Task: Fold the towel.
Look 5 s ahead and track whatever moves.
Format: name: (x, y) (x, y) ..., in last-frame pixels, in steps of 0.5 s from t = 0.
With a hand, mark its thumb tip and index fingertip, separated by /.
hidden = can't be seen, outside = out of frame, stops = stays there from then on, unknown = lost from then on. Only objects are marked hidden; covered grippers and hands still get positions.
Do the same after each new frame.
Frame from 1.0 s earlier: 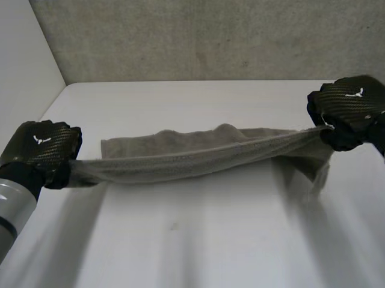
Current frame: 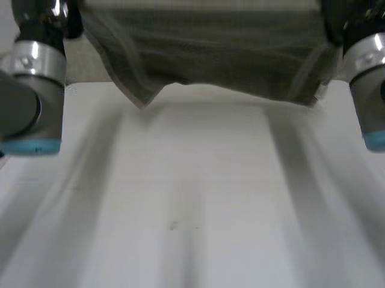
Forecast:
gray towel: (211, 51) (212, 154) (213, 150) (215, 153) (215, 153) (214, 155) (217, 175) (221, 186) (222, 177) (223, 173) (223, 173)
left five-fingered robot hand: (79, 28)/(80, 12) (103, 160)/(108, 150) (85, 157)/(90, 146) (88, 161)/(93, 151) (89, 162)/(94, 153) (89, 170)/(94, 161) (78, 196)/(86, 185) (83, 181)/(91, 169) (109, 149)/(118, 127) (111, 144)/(127, 98) (108, 152)/(119, 100)
right five-fingered robot hand: (332, 37)/(327, 18) (288, 187)/(279, 174) (325, 205)/(313, 163) (328, 208)/(312, 179) (323, 196)/(315, 178) (327, 183)/(321, 172) (360, 196)/(352, 184) (362, 189)/(352, 178) (333, 158)/(325, 137) (333, 142)/(325, 98) (342, 155)/(335, 119)

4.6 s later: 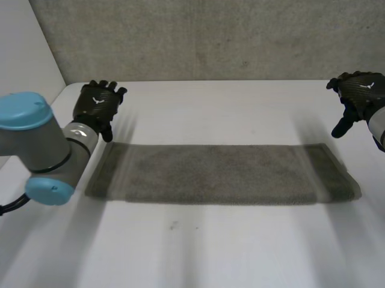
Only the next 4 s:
gray towel: (223, 173) (224, 173) (225, 173) (278, 184) (245, 183) (232, 184) (232, 184) (218, 187) (206, 188)
left five-fingered robot hand: (108, 139)/(124, 91) (108, 156)/(118, 103) (108, 173)/(111, 114) (108, 177)/(110, 117) (109, 177)/(112, 117) (126, 180)/(132, 121) (174, 196)/(188, 142) (148, 167)/(158, 104) (134, 152)/(138, 86)
right five-fingered robot hand: (336, 134)/(328, 86) (344, 161)/(337, 129) (352, 188)/(345, 171) outside (243, 142)/(228, 122) (202, 194)/(190, 170) (295, 214)/(282, 176) (240, 159)/(226, 133) (200, 202)/(182, 161)

